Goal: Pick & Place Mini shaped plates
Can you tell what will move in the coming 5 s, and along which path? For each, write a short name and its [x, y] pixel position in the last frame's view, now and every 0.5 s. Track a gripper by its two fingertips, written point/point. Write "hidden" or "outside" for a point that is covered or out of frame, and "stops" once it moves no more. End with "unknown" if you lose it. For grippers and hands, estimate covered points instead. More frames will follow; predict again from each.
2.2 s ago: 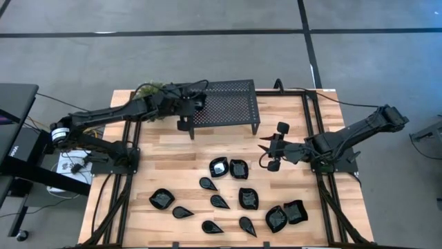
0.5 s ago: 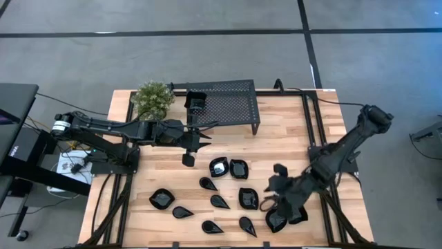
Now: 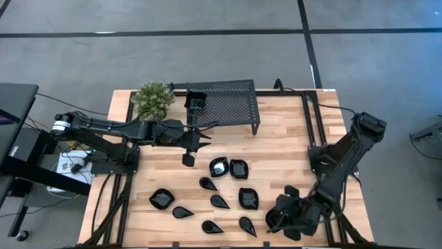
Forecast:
black square dish: hidden hidden [296, 212] [294, 208] [294, 206] [294, 204] [286, 195] [265, 176] [250, 166] [241, 163] [235, 162]
robot's left gripper: [211, 139]/[211, 143] [212, 138]/[212, 142] [212, 138]/[212, 142] [213, 138]/[213, 142] [213, 138]/[213, 142] [214, 137]/[214, 141] [215, 144]/[215, 149] [221, 159]/[220, 163] [229, 160]/[226, 166] [230, 163]/[227, 169] [231, 165]/[229, 171]
robot's right gripper: [277, 221]/[277, 215] [286, 227]/[287, 221] [299, 228]/[299, 222] [298, 224]/[299, 218] [299, 217]/[299, 211] [298, 213]/[298, 212] [295, 203]/[295, 203] [268, 180]/[268, 180] [258, 169]/[258, 169] [249, 168]/[249, 168] [244, 169]/[244, 169]

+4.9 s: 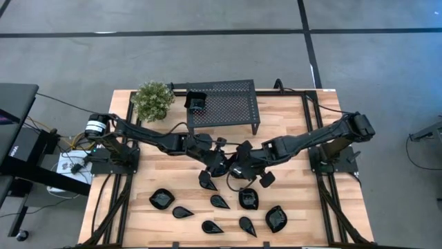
black square dish: [235, 162] [233, 160] [231, 158] [233, 155] [231, 142] [204, 112] [197, 95] [196, 99] [195, 102] stops
robot's left gripper: [231, 165]/[229, 171] [231, 167]/[229, 170] [230, 168]/[230, 168] [231, 166]/[231, 166] [230, 151]/[230, 152] [205, 122]/[205, 122] [199, 104]/[199, 105] [194, 109]/[194, 109] [198, 104]/[198, 107] [200, 106]/[200, 110] [200, 106]/[200, 110]
robot's right gripper: [245, 169]/[245, 169] [242, 166]/[242, 166] [239, 167]/[237, 164] [240, 160]/[236, 153] [262, 148]/[261, 140] [265, 143]/[265, 136] [262, 149]/[261, 142] stops

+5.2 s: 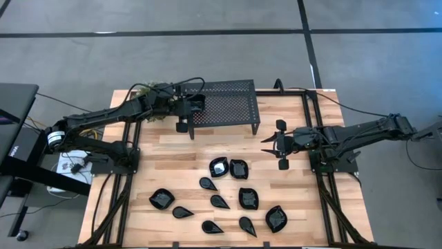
robot's left gripper: [200, 106]/[200, 110] [200, 107]/[200, 110] [208, 134]/[207, 138] [209, 169]/[207, 172] [215, 175]/[213, 178] [216, 174]/[215, 179] [219, 176]/[218, 183] [224, 176]/[223, 182] [222, 175]/[222, 181] [214, 177]/[213, 183] [203, 174]/[203, 180]
robot's right gripper: [261, 149]/[261, 142] [261, 149]/[261, 142] [261, 149]/[261, 142] [261, 149]/[261, 142] [261, 150]/[261, 142] [260, 149]/[260, 142] [257, 140]/[257, 133] [246, 145]/[246, 140] [234, 151]/[235, 140] [242, 163]/[242, 153] [242, 163]/[241, 153]

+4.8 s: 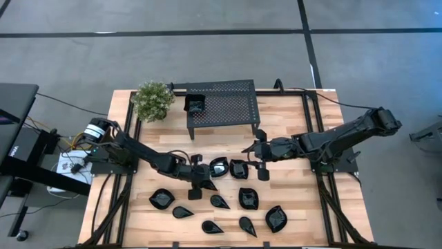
black teardrop dish: [208, 184] [210, 184] [212, 184] [214, 178] [216, 150] [219, 121] [223, 107] stops
robot's left gripper: [208, 177]/[207, 183] [204, 175]/[204, 181] [204, 179]/[204, 179] [212, 174]/[212, 174] [222, 139]/[222, 139] [216, 101]/[216, 101] [218, 102]/[218, 103] [221, 102]/[222, 106] [230, 152]/[229, 155] [206, 156]/[206, 160] [191, 148]/[191, 152]
robot's right gripper: [242, 163]/[241, 153] [242, 162]/[241, 153] [242, 162]/[241, 153] [241, 161]/[242, 152] [247, 156]/[248, 148] [251, 155]/[252, 147] [251, 155]/[252, 147] [251, 155]/[252, 147] [248, 158]/[248, 150] [227, 186]/[226, 180] [217, 210]/[216, 203]

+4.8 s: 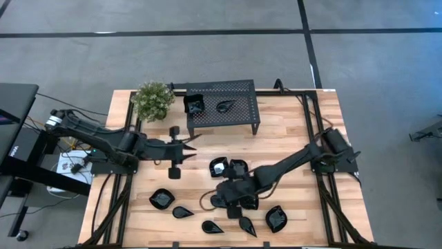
black teardrop dish: [219, 202] [219, 202] [219, 200] [220, 196] [224, 164] [225, 120] [225, 104] stops
robot's right gripper: [219, 203]/[219, 197] [222, 211]/[221, 204] [227, 211]/[226, 205] [229, 205]/[229, 205] [232, 180]/[232, 180] [226, 119]/[226, 118] [229, 105]/[229, 105] [233, 101]/[233, 101] [231, 105]/[230, 102] [236, 129]/[235, 127] [255, 166]/[254, 163]

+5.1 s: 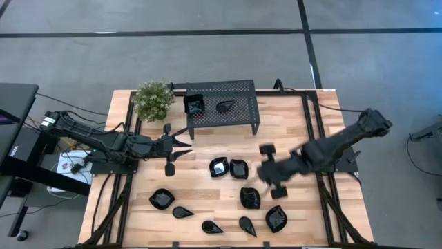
robot's left gripper: [192, 146]/[192, 150] [192, 146]/[192, 150] [192, 146]/[192, 150] [192, 146]/[192, 150] [192, 146]/[192, 150] [192, 146]/[192, 150] [192, 146]/[193, 150] [192, 146]/[193, 150] [192, 146]/[193, 150] [194, 142]/[194, 146] [203, 156]/[202, 160]
robot's right gripper: [257, 178]/[256, 174] [254, 204]/[253, 201] [249, 201]/[248, 198] [241, 188]/[240, 185] [237, 180]/[237, 177] [238, 181]/[238, 178] [238, 181]/[237, 178] [238, 185]/[237, 176] [235, 186]/[234, 177] [230, 190]/[229, 182] [245, 184]/[243, 176]

